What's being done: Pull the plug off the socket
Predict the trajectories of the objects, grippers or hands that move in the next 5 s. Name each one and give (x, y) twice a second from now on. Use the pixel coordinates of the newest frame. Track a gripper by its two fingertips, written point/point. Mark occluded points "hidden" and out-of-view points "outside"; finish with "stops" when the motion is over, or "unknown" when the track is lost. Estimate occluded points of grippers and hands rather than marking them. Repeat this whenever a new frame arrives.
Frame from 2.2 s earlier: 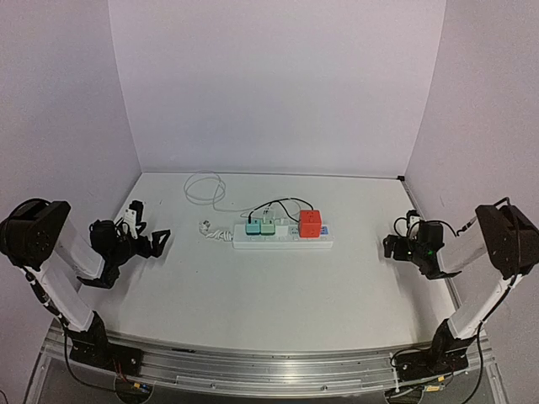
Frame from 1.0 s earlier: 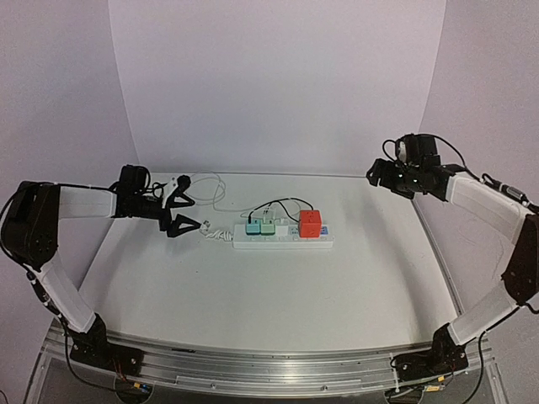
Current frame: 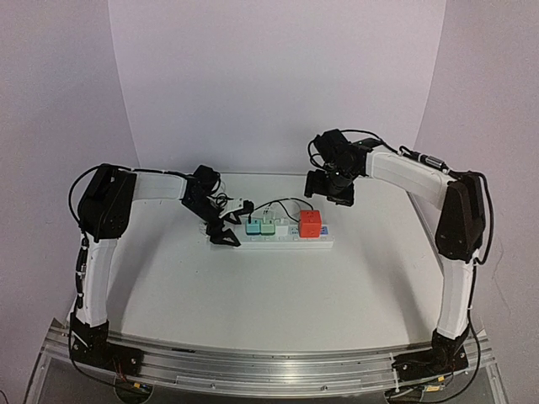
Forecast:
robot's right gripper: (307, 195)/(334, 201) (295, 200)/(320, 205) (296, 208)/(322, 211) (295, 220)/(325, 222) (299, 219)/(322, 220) (301, 219)/(319, 219) (302, 218)/(318, 218) (303, 212)/(320, 212) stops

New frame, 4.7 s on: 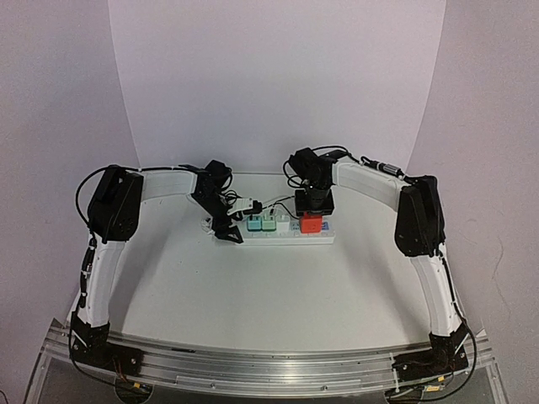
red cube adapter: (311, 220) (315, 221) (312, 217) (321, 211) (363, 197) (385, 211) stops
robot's right gripper: (300, 214)/(316, 213) (305, 214)/(322, 216) (300, 211)/(317, 209) (308, 202)/(325, 200) (357, 188)/(374, 190) (385, 204)/(393, 216) (389, 193)/(390, 208) (393, 198)/(391, 212) (392, 200)/(388, 215) (390, 204)/(386, 222) (389, 195)/(390, 216)

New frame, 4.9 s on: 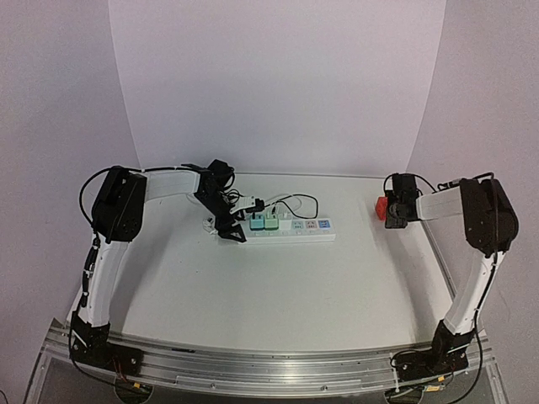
robot's right gripper: (389, 198)/(389, 219) (346, 166)/(361, 177) (289, 225)/(294, 211) (286, 226)/(289, 212) (284, 225)/(287, 214) (283, 224)/(284, 216) stops

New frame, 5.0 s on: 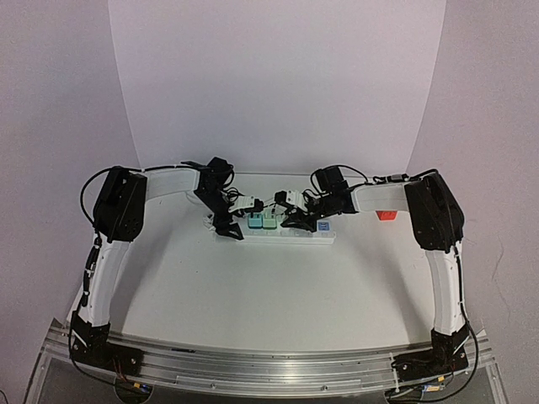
white charger plug: (284, 222) (284, 221) (284, 218) (284, 218) (284, 213) (284, 200) (311, 194) (353, 189) (373, 201) (372, 210) (361, 216)
robot's right gripper: (281, 223)/(281, 217) (282, 220)/(283, 215) (281, 216)/(283, 211) (281, 217)/(282, 212) (281, 218)/(281, 212) (280, 196)/(282, 190) (307, 193)/(309, 190) (351, 185)/(355, 183) (390, 205)/(394, 204) (363, 198)/(366, 198) (360, 211)/(362, 210)

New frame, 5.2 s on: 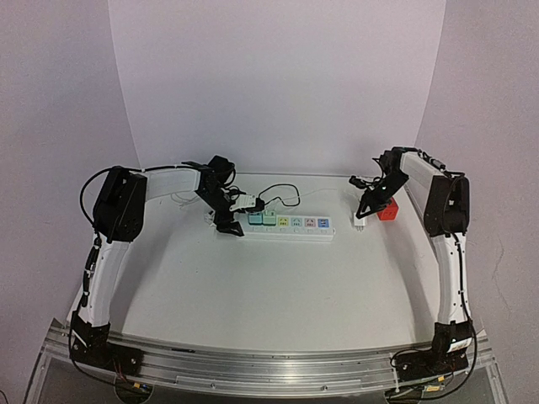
robot's right gripper: (357, 216)/(360, 215) (357, 216)/(362, 214) (352, 216)/(360, 212) (348, 225)/(360, 222) (352, 212)/(360, 209) (355, 208)/(363, 206) (349, 210)/(364, 207) (344, 203)/(358, 199) (302, 221)/(307, 208) (275, 217)/(279, 204) (270, 223)/(273, 211)

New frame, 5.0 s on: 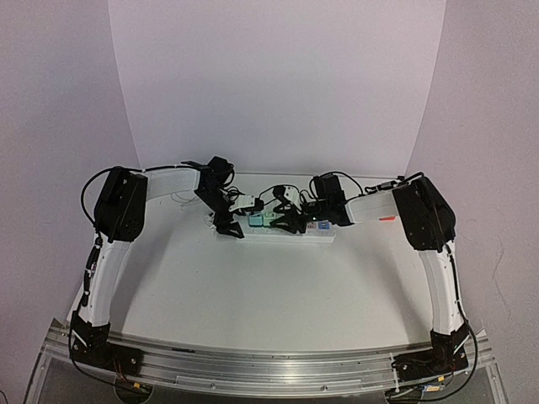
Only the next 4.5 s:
green charger plug: (269, 220) (269, 220) (269, 220) (269, 220) (269, 216) (273, 200) (277, 183) (284, 173) (296, 171) (308, 169)
robot's right gripper: (270, 223)/(273, 211) (266, 221)/(268, 215) (266, 221)/(267, 216) (267, 220)/(268, 215) (267, 218)/(268, 213) (267, 220)/(268, 214) (269, 201)/(271, 196) (279, 182)/(281, 177) (287, 178)/(291, 174) (303, 163)/(308, 161)

